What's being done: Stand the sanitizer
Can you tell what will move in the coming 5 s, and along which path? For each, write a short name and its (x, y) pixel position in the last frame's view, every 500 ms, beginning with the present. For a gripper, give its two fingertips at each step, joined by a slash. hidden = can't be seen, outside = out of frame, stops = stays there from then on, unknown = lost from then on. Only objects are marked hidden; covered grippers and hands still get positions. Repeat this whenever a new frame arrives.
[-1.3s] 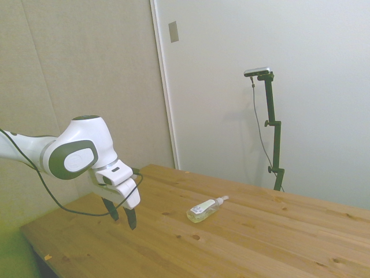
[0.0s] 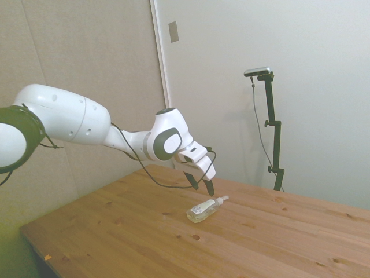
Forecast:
clear sanitizer pump bottle: (205, 210) (205, 210) (205, 210) (205, 210) (205, 210) (203, 210) (197, 197) (195, 196) (192, 194) (190, 192) (190, 192)
gripper: (211, 193)/(198, 187) (225, 199)/(212, 193) (229, 204)/(217, 197) (230, 204)/(220, 198) (229, 204)/(224, 200) (225, 202)/(224, 200) (215, 181)/(214, 180) (203, 170)/(202, 169) (196, 168)/(195, 167) (191, 172)/(189, 171) (191, 174)/(188, 173)

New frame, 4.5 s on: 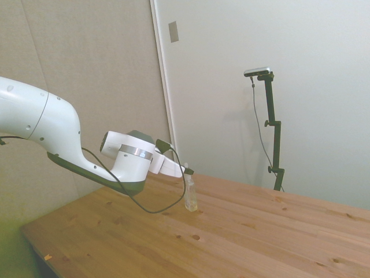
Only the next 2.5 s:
gripper: (191, 172)/(189, 171) (191, 174)/(188, 173) (193, 181)/(186, 176) (183, 190)/(172, 184) (157, 206)/(145, 201) (159, 209)/(141, 205)

